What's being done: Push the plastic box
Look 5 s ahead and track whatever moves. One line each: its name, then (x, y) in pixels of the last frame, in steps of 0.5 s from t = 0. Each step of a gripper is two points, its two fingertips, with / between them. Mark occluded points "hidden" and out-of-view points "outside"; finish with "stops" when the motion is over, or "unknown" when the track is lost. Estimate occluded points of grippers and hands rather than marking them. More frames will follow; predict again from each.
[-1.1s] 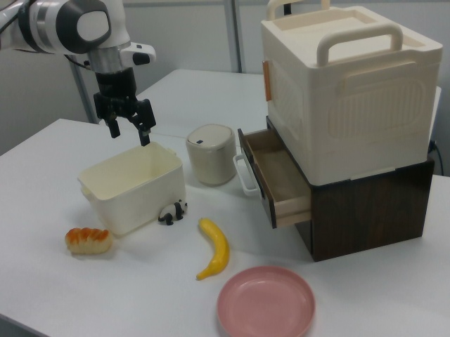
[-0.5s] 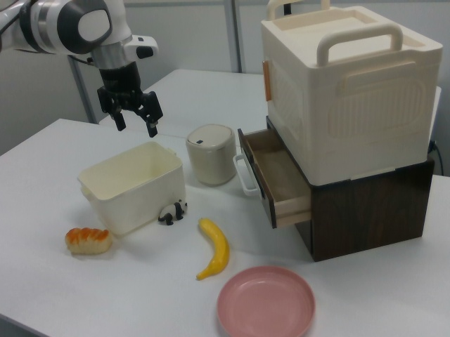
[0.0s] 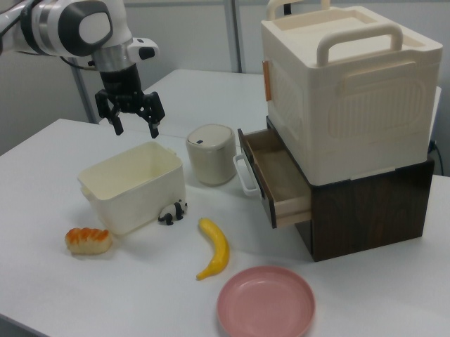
cream plastic box: (134, 187) (134, 187) (134, 187) (134, 187) (134, 187) (134, 187) (134, 187) (134, 187) (134, 187) (129, 183) (124, 178)
gripper: (155, 136)/(122, 134) (156, 148)/(118, 153) (167, 152)/(132, 162) (170, 159)/(136, 173) (169, 167)/(137, 183) (168, 174)/(135, 189) (167, 178)/(135, 193) (163, 186)/(132, 200) (163, 187)/(133, 201) (158, 183)/(129, 199) (151, 172)/(123, 188)

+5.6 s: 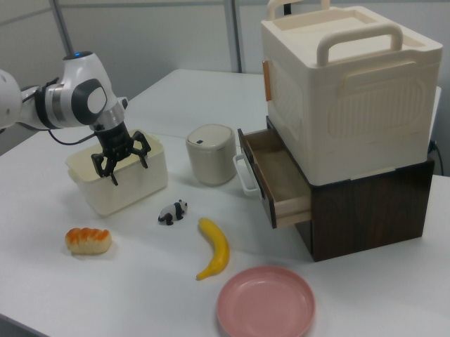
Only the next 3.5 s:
cream plastic box: (118, 173) (114, 167) stops
gripper: (144, 168)/(117, 184) (139, 163)/(112, 179) (137, 157)/(111, 173) (151, 149)/(123, 164) (175, 130)/(141, 145) (157, 137)/(123, 143) (139, 145)/(109, 141) (139, 146)/(111, 138)

